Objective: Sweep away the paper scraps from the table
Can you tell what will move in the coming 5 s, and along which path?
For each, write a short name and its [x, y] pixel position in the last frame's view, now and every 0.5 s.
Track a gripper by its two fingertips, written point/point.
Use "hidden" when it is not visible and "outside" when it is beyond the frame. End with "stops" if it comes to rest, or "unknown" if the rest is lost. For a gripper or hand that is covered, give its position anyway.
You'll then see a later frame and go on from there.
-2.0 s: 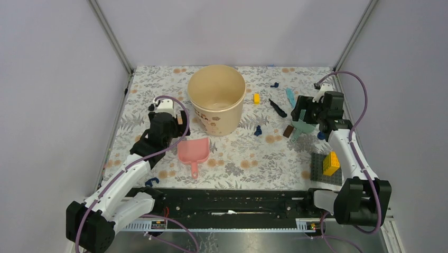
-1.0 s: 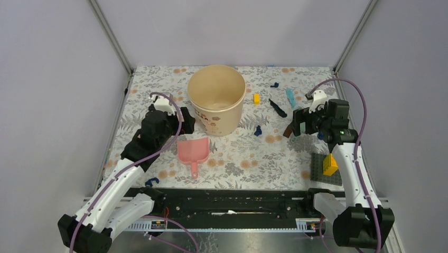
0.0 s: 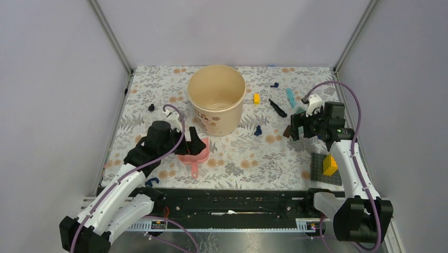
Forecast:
green hand brush: [303, 125] [303, 125] [303, 125] [303, 125] [303, 125] [303, 120] [302, 110] [291, 110] [282, 117] stops
robot's left gripper: [189, 144]/[206, 145] [189, 141]/[205, 143] [174, 136]/[193, 135] [172, 141]/[190, 139] [169, 140]/[187, 137] [169, 140]/[187, 137] [173, 131]/[188, 129] [200, 113]/[213, 115] [244, 117]/[260, 124] [271, 113]/[288, 119] [277, 115]/[289, 119]
robot's right gripper: [288, 131]/[306, 125] [290, 125]/[307, 121] [292, 113]/[304, 112] [295, 112]/[304, 112] [294, 112]/[301, 112] [297, 113]/[297, 113] [307, 99]/[307, 99] [297, 99]/[297, 99] [286, 105]/[286, 105] stops

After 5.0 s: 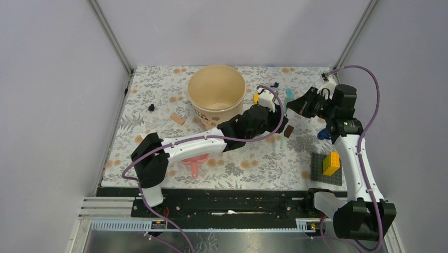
green hand brush: [284, 119] [281, 122] [244, 89] [252, 91] [257, 89] [260, 90] [263, 91] [254, 100] [243, 144] [242, 150] [242, 150]
robot's left gripper: [278, 116]/[287, 119] [278, 116]/[278, 116] [235, 95]/[235, 95] [240, 98]/[240, 98] [245, 96]/[245, 96] [248, 98]/[248, 98] [252, 99]/[252, 98] [227, 103]/[240, 110] [230, 116]/[240, 131] [247, 129]/[251, 143] [251, 136]/[253, 144]
robot's right gripper: [287, 104]/[287, 104] [280, 103]/[290, 104] [280, 105]/[289, 95] [275, 120]/[276, 113] [270, 123]/[270, 118] [267, 123]/[267, 120] [267, 125]/[267, 125] [266, 127]/[266, 127] [269, 160]/[269, 160] stops

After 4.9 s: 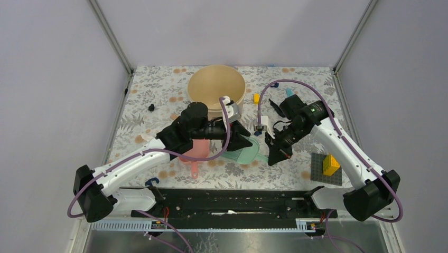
green hand brush: [242, 150] [239, 150] [231, 149] [227, 146] [226, 145] [227, 146] [227, 147] [227, 147] [232, 145] [245, 138] [251, 132]
robot's left gripper: [251, 136]/[253, 144] [252, 141]/[252, 141] [231, 136]/[231, 136] [222, 132]/[222, 132] [219, 129]/[219, 129] [221, 130]/[221, 130] [222, 131]/[222, 131] [223, 131]/[223, 131] [224, 131]/[224, 132] [209, 133]/[218, 130] [177, 145]/[191, 140]
robot's right gripper: [269, 163]/[269, 163] [269, 164]/[269, 161] [259, 156]/[259, 143] [252, 141]/[252, 130] [253, 143]/[252, 134] [252, 140]/[251, 132] [251, 138]/[250, 134] [251, 137]/[251, 135] [251, 138]/[251, 137] [261, 134]/[262, 133] [268, 130]/[268, 130]

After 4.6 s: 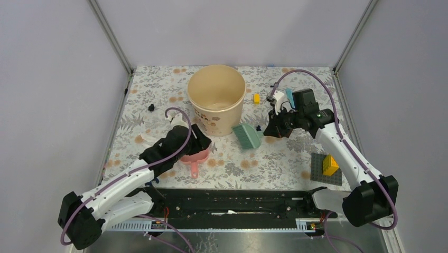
green hand brush: [249, 136] [252, 131] [253, 129] [258, 126] [274, 123] [292, 123] [293, 126] [289, 130] [286, 131] [284, 132] [282, 130]
pink dustpan: [194, 154] [194, 154] [195, 154] [201, 156] [221, 161] [246, 165] [255, 162] [257, 163] stops
robot's left gripper: [200, 143]/[210, 140] [171, 141]/[185, 137] [176, 150]/[182, 149] [186, 150]/[186, 150] [204, 162]/[204, 162] [237, 152]/[237, 152] [242, 151]/[251, 155] [237, 168]/[248, 177] [242, 178]/[253, 187] [244, 178]/[251, 182] [246, 178]/[251, 181]
robot's right gripper: [265, 133]/[265, 132] [268, 129]/[269, 129] [269, 128]/[270, 128] [272, 127]/[272, 126] [285, 125]/[285, 125] [301, 123]/[301, 123] [300, 127]/[301, 127] [297, 130]/[297, 129] [294, 130]/[294, 129] stops

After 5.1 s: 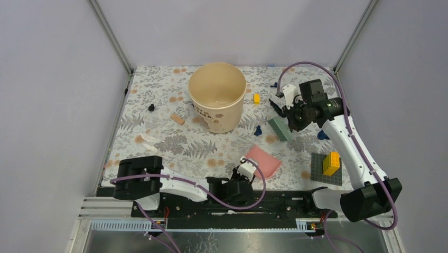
green hand brush: [281, 129] [277, 118] [260, 128] [270, 115] hidden [283, 105] [276, 118] [277, 116] hidden hidden [273, 98]
pink dustpan: [261, 164] [262, 161] [249, 155] [251, 153] [254, 150] [256, 146] [260, 142] [257, 145] [253, 151] [253, 154] [253, 156]
dark blue paper scrap: [258, 131] [258, 131] [258, 139] [258, 154] hidden hidden [261, 147] [260, 148] [257, 153] [257, 157] [257, 158]
small dark blue paper scrap: [274, 85] hidden hidden [274, 85] [274, 85] hidden [274, 85] [274, 85] [274, 85] [272, 93] [269, 104]
light blue paper scrap: hidden hidden hidden hidden [290, 97] [287, 104] hidden [253, 152] [250, 155] [250, 158] [250, 160]
robot's left gripper: [246, 178]/[251, 181] [248, 175]/[253, 177] [235, 170]/[240, 172] [237, 168]/[242, 170] [240, 166]/[245, 169] [242, 160]/[246, 163] [244, 155]/[248, 158] [241, 156]/[245, 158] [233, 163]/[237, 166] [234, 168]/[238, 171] [234, 168]/[238, 171]
robot's right gripper: [290, 126]/[291, 126] [281, 115]/[281, 114] [267, 118]/[267, 118] [271, 121]/[271, 120] [302, 87]/[303, 86] [293, 91]/[293, 90] [275, 115]/[275, 115] [280, 113]/[281, 113] [294, 88]/[294, 87] [284, 75]/[284, 75] [276, 97]/[277, 96]

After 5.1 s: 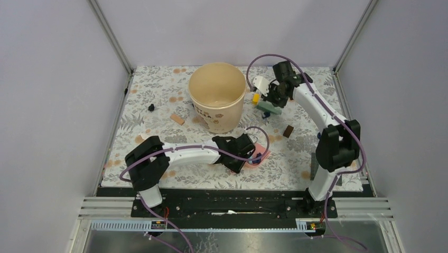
green hand brush: [270, 106] [264, 130] [266, 120] [265, 123] [274, 132] [279, 138] [283, 140] [296, 126] [305, 116] [296, 118] [282, 121]
pink dustpan: [253, 154] [256, 150] [255, 149] [255, 148] [252, 144] [252, 142] [253, 141] [258, 141] [267, 130] [267, 104] [246, 80]
dark blue paper scrap: [258, 157] [260, 154] [260, 152] [260, 151] [261, 145] [262, 143] [261, 142] [263, 142] [272, 133] [270, 105] [243, 78]
small dark blue paper scrap: [266, 115] [264, 150] [263, 149] [265, 147] [265, 143] [267, 144] [267, 143] [269, 142] [277, 131] [275, 104] [245, 75]
black paper scrap: hidden hidden hidden hidden hidden hidden hidden hidden [260, 137] [259, 113] [234, 90]
light blue paper scrap: [251, 159] [256, 154] [256, 153] [257, 151] [257, 148] [257, 146] [256, 145] [257, 144] [263, 132] [261, 107] [234, 83]
robot's left gripper: [234, 167]/[239, 170] [238, 164]/[242, 166] [238, 163]/[242, 166] [239, 162]/[243, 165] [238, 158]/[243, 160] [239, 157]/[244, 160] [239, 156]/[243, 158] [239, 157]/[243, 160] [247, 149]/[252, 152] [245, 124]/[251, 126] [232, 96]/[237, 96]
robot's right gripper: [275, 105]/[275, 104] [270, 128]/[271, 127] [279, 111]/[280, 110] [278, 118]/[278, 117] [284, 127]/[285, 127] [289, 134]/[290, 133] [296, 139]/[297, 139] [304, 126]/[305, 125] [316, 114]/[317, 114] [303, 122]/[304, 121] [292, 123]/[293, 123]

